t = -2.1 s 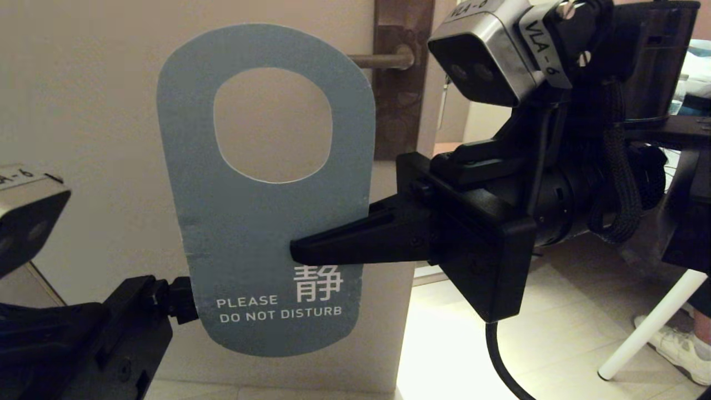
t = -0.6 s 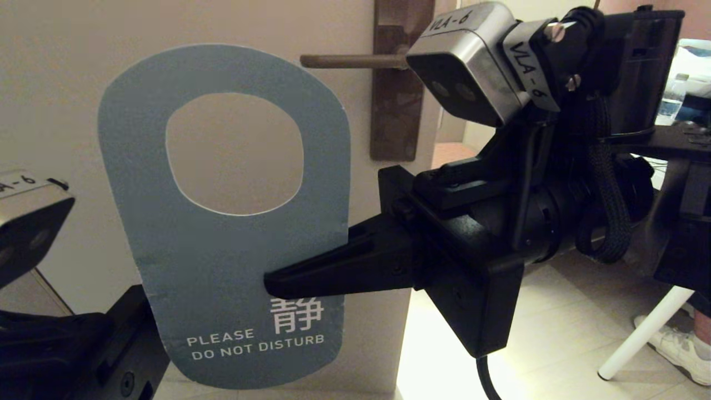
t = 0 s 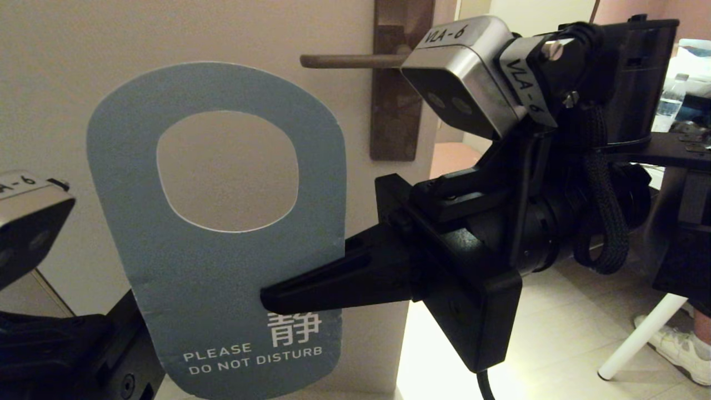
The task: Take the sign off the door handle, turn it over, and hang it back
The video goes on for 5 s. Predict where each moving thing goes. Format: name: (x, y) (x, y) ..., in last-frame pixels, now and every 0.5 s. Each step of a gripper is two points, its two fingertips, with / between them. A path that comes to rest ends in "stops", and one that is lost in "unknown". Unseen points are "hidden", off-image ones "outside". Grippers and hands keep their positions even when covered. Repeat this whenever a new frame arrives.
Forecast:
double-sided door hanger sign: (223, 231) (221, 233) (229, 243) (232, 247) (212, 274) (195, 280) (188, 254) (171, 230) (149, 215) (123, 222) (107, 232)
robot's left gripper: (289, 297)/outside (290, 311)/outside (293, 354)/(294, 358) (293, 354)/(293, 358) (278, 374)/(278, 378) (264, 381)/(264, 386) (256, 340)/(256, 344) (233, 296)/(234, 299) (214, 277)/(214, 279) (194, 285)/(195, 288) (185, 295)/(185, 297)
robot's right gripper: (252, 292)/(252, 289) (250, 293)/(250, 290) (253, 301)/(253, 298) (254, 317)/(256, 290) (250, 375)/(260, 256) outside/(277, 236) (338, 346)/(333, 197) (460, 222)/(452, 185) (529, 160)/(530, 159) (631, 223)/(632, 222) (690, 331)/(691, 331)

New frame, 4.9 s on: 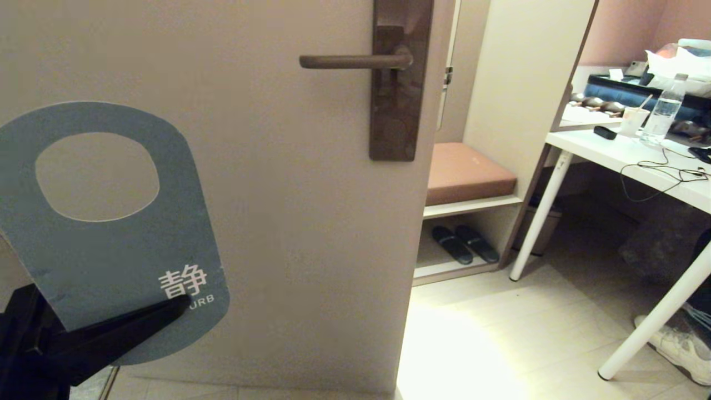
double-sided door hanger sign: (111, 233) (97, 229) (101, 221) (117, 191) (145, 169) (170, 159) (184, 125) (218, 117) (245, 101) (259, 95) (266, 89)
robot's left gripper: (186, 295)/(187, 297) (178, 294)/(179, 296) (178, 281)/(179, 283) (185, 250)/(186, 251) (202, 230)/(204, 231) (210, 214)/(212, 215) (212, 187)/(214, 188) (235, 169)/(237, 170) (254, 151)/(256, 152) (260, 141)/(263, 141) (268, 137)/(270, 138)
robot's right gripper: (687, 310)/(689, 309) (708, 392)/(710, 391) outside stops

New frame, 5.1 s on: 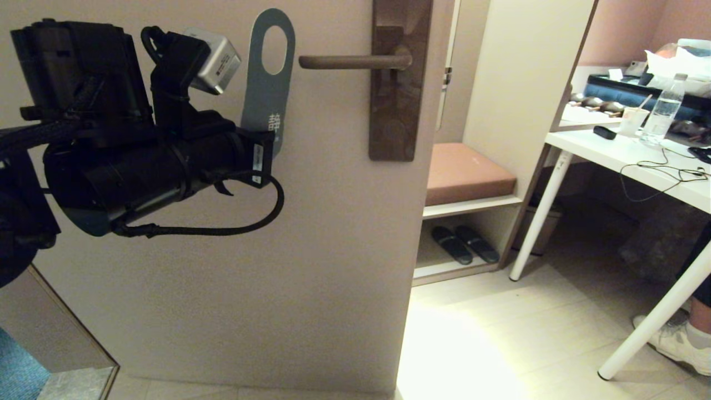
double-sided door hanger sign: (268, 87) (274, 81) (281, 87) (291, 91) (304, 89) (323, 91) (341, 97) (356, 101) (364, 105) (369, 108) (372, 108)
robot's left gripper: (268, 135)/(270, 136) (274, 127)/(276, 127) (282, 133)/(284, 133) (295, 135)/(297, 136) (301, 132)/(303, 132) (319, 135)/(321, 136) (339, 141)/(341, 142) (354, 138)/(356, 139) (363, 150)/(365, 151) (368, 153)/(370, 153) (373, 153)/(375, 154)

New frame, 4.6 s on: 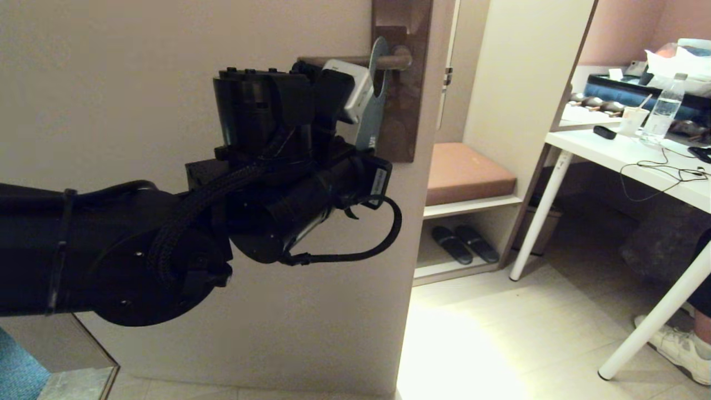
robot's left gripper: (369, 151)/(371, 152) (373, 154)/(375, 155) (383, 164)/(385, 165) (368, 161)/(403, 174) (356, 157)/(412, 179) (327, 162)/(393, 188) (277, 161)/(348, 186) (289, 161)/(324, 174) (318, 146)/(319, 146) (343, 128)/(345, 129) (366, 123)/(368, 123)

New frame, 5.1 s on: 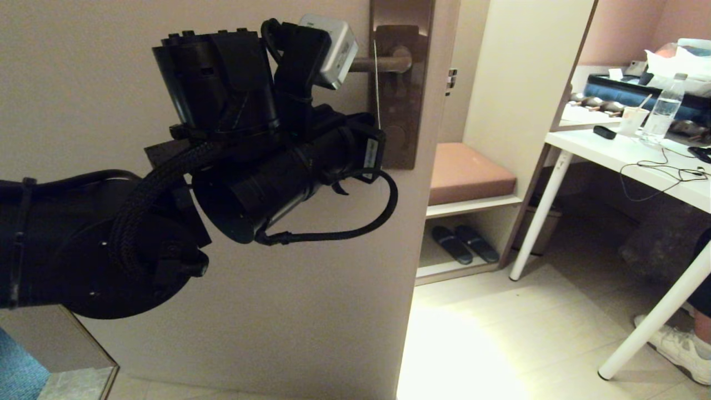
double-sided door hanger sign: (378, 116) (393, 114) (397, 114) stops
robot's left gripper: (371, 120)/(372, 121) (395, 124)/(396, 125) (415, 108)/(416, 108) (434, 101)/(436, 102) (433, 105)/(435, 105) (391, 97)/(392, 97) (398, 105)/(399, 106) (371, 160)/(372, 161) (237, 211)/(239, 212) (138, 277)/(139, 278) (66, 367)/(68, 367)

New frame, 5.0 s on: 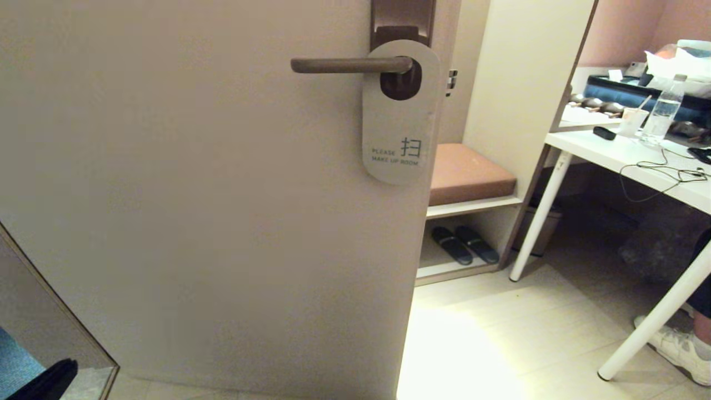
robot's left gripper: (66, 367)/(68, 367) outside outside outside stops

